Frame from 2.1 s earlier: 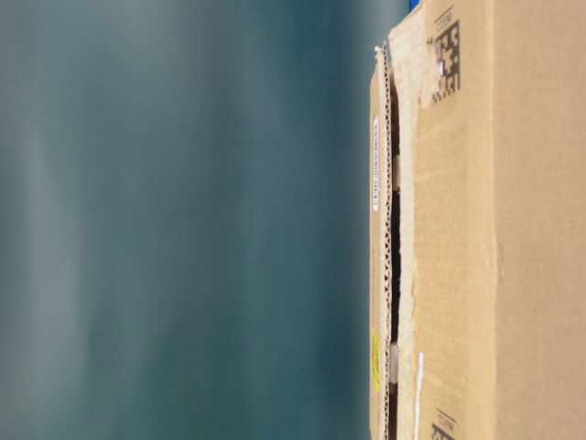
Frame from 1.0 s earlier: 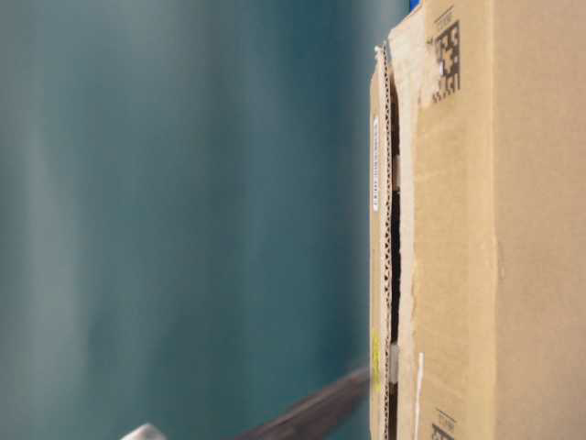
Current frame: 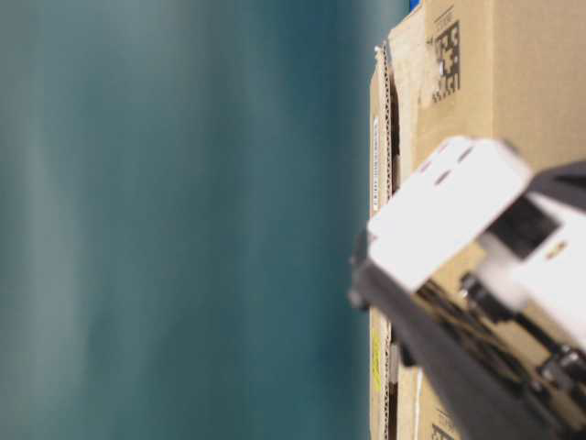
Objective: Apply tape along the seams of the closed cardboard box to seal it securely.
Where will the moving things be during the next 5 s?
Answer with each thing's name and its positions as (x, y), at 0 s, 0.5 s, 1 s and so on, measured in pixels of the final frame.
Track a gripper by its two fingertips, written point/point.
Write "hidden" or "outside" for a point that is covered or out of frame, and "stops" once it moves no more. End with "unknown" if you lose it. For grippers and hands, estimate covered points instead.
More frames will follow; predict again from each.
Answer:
strip of tan tape: hidden hidden hidden (512, 73) (350, 169) (324, 203) (377, 229) (385, 241) (386, 244) (391, 246) (397, 251)
robot's left gripper: outside outside outside (412, 223)/(427, 234) (240, 283)/(249, 288) (235, 273)/(242, 277) (306, 315)/(312, 320) (342, 326)/(347, 331) (344, 327)/(350, 332) stops
robot's right gripper: outside outside outside outside outside outside (158, 46)/(160, 54) (195, 158)/(199, 158) (261, 250)/(260, 235) (359, 271)/(343, 253) (399, 267)/(378, 249)

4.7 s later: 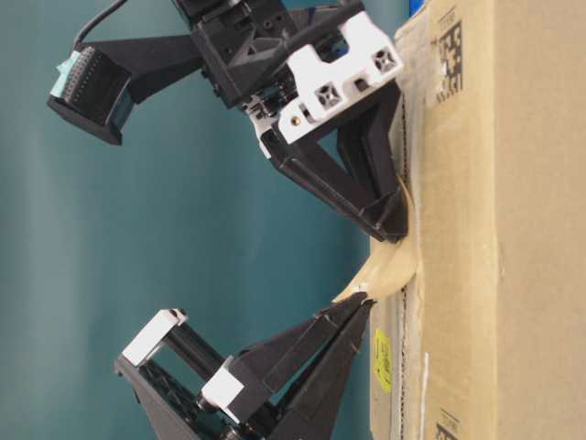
strip of tan tape: (394, 247) (400, 254) (402, 254) (404, 255) (406, 255) (407, 255) (412, 255) (405, 253) (399, 252) (403, 251) (412, 250)
robot's left gripper: (344, 326)/(350, 331) (350, 323)/(369, 341) (314, 279)/(386, 350) (345, 285)/(402, 369) (350, 288)/(404, 374) (353, 295)/(407, 382) (305, 301)/(370, 378) (195, 292)/(241, 325) (278, 290)/(280, 292) (358, 276)/(360, 277) (399, 304)/(401, 304)
robot's right gripper: (387, 273)/(367, 254) (402, 265)/(380, 248) (402, 266)/(381, 248) (407, 261)/(386, 243) (416, 254)/(394, 236) (417, 251)/(395, 234) (418, 250)/(396, 233) (333, 233)/(323, 221) (316, 253)/(313, 246) (359, 287)/(354, 278) (391, 272)/(384, 264)

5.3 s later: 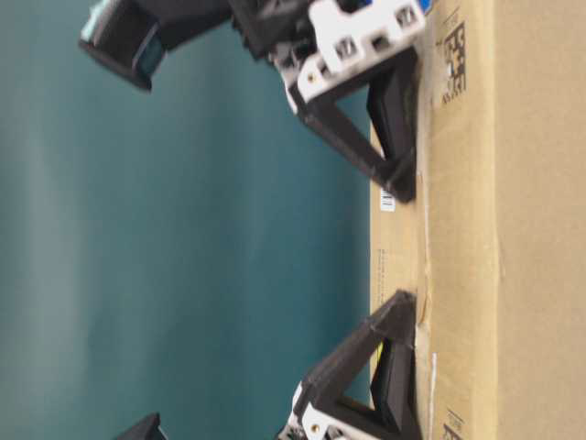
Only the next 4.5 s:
strip of tan tape: (419, 249) (419, 249) (418, 249) (420, 249) (423, 249) (416, 250) (405, 250) stops
robot's left gripper: (416, 339)/(418, 340) (333, 344)/(334, 345) (378, 289)/(381, 291) (426, 324)/(429, 325) (435, 373)/(437, 375) (380, 371)/(381, 373) outside outside outside outside
robot's right gripper: (412, 223)/(405, 217) (318, 194)/(316, 191) (347, 272)/(343, 264) (407, 273)/(400, 264) (445, 209)/(439, 203) (372, 193)/(369, 189) (248, 32)/(253, 41) outside outside outside

